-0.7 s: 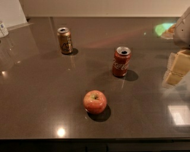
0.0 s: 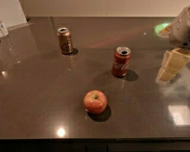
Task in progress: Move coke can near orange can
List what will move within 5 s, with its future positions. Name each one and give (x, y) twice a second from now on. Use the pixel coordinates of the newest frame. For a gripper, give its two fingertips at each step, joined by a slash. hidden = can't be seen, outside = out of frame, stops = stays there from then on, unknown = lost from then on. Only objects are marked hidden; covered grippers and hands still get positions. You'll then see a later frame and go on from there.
red Coca-Cola can: (121, 62) (121, 62) (121, 62) (121, 62) (121, 61) (121, 61) (116, 55) (108, 48) (100, 43) (92, 39) (85, 40)
robot gripper: (160, 82)/(159, 35) (145, 77)/(149, 35) (131, 72)/(140, 35) (125, 69)/(134, 42) (120, 66)/(129, 48) (116, 63)/(125, 52) (111, 58)/(120, 47) (103, 50)/(111, 40) (96, 45)/(103, 35) (88, 41)/(96, 32) (81, 42)/(89, 33)

